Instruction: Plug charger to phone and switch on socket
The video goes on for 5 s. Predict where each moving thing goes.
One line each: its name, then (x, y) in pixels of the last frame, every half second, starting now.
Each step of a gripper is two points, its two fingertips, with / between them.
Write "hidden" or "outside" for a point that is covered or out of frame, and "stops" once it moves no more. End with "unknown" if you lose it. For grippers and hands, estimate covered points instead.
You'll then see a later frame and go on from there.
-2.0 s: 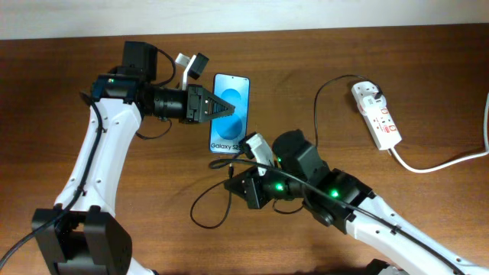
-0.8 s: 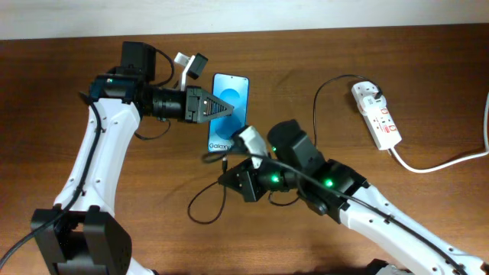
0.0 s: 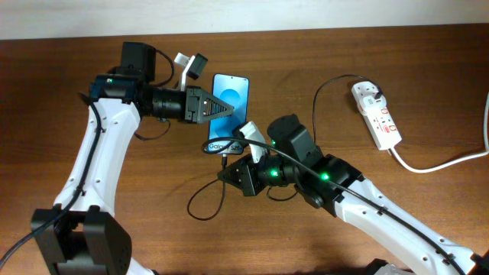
smartphone with blue screen: (228, 114) (228, 114) (226, 116) (227, 116) (232, 111) (248, 101) (250, 114) (244, 123) (242, 124) (241, 129) (239, 130)
black charging cable: (270, 163) (270, 163) (270, 163) (269, 162) (272, 160) (282, 158) (284, 156) (281, 155) (279, 152) stops
robot's left gripper: (231, 109)/(232, 109) (231, 111)/(232, 111) (230, 111)/(230, 111) (228, 112)/(228, 112) (232, 113)/(233, 113) (262, 95)/(263, 94) (254, 111)/(255, 110) (244, 125)/(245, 124) (237, 119)/(238, 119) (241, 129)/(251, 123) (223, 130)/(243, 123)
robot's right gripper: (220, 175)/(220, 175) (220, 175)/(220, 175) (217, 172)/(217, 172) (215, 168)/(215, 168) (213, 163)/(216, 162) (272, 190)/(289, 184) (299, 207)/(324, 201) (289, 206)/(319, 208) (289, 206)/(318, 207) (286, 205)/(320, 206) (287, 201)/(324, 204)

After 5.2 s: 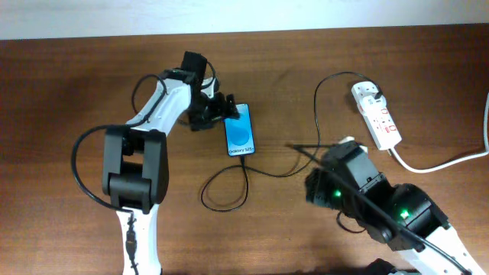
robot's left gripper: (213, 129)/(240, 120) (173, 119)/(208, 113) (133, 122)/(177, 115) (88, 180)/(138, 166) (86, 190)/(137, 176) (85, 195)/(136, 181) (76, 208)/(127, 192) stops
robot's right gripper: (306, 182)/(332, 187) (392, 142)/(393, 142) (400, 123)/(400, 123) (392, 109)/(392, 109) (382, 110)/(382, 110) (380, 115)/(380, 115) (415, 118)/(416, 118) (416, 193)/(465, 218) (392, 223)/(449, 224) (355, 160)/(388, 154) (353, 162)/(385, 167)

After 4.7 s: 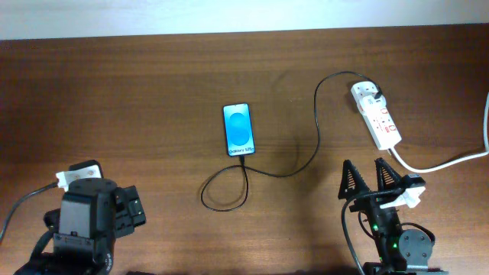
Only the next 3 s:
robot's left gripper: (76, 209)/(128, 193) (76, 209)/(128, 193) (76, 209)/(128, 193) (117, 184)/(157, 173) (137, 173)/(178, 175) stops
robot's right gripper: (348, 161)/(378, 159) (352, 164)/(388, 165) stops

